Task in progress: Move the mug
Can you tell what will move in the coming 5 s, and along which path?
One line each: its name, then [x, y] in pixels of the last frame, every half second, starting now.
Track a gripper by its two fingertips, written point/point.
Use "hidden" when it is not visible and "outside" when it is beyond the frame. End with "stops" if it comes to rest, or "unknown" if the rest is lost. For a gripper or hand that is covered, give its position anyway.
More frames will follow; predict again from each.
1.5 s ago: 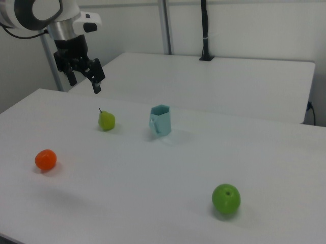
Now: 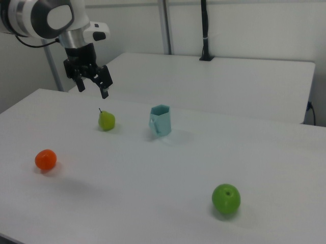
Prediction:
light blue hexagonal mug: [160, 120] [160, 120] [160, 120] [160, 120] [160, 120] [160, 120] [160, 120] [160, 120] [161, 119] [158, 108] [152, 92]
gripper: [106, 97]/[85, 91] [124, 93]/[106, 87] [146, 96]/[130, 89] [156, 112]/[142, 107] [158, 126]/[145, 121] [159, 128]/[146, 124] [159, 128]/[147, 125] [159, 130]/[152, 128] [158, 129]/[154, 128] [159, 128]/[155, 127] [159, 110]/[155, 109]

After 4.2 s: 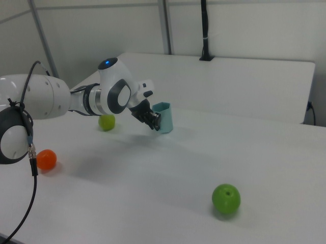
light blue hexagonal mug: [161, 118] [155, 102] [149, 85] [137, 93] [118, 122] [100, 150] [105, 172] [106, 176] stops
gripper: [158, 129]/[154, 128] [160, 125]/[156, 124] [153, 98]/[149, 96] [121, 92]/[116, 91] [96, 123]/[90, 121] [93, 162]/[88, 161] [99, 186]/[93, 184] [103, 188]/[98, 186] [104, 194]/[91, 190] [100, 164]/[77, 158] [84, 100]/[63, 93]

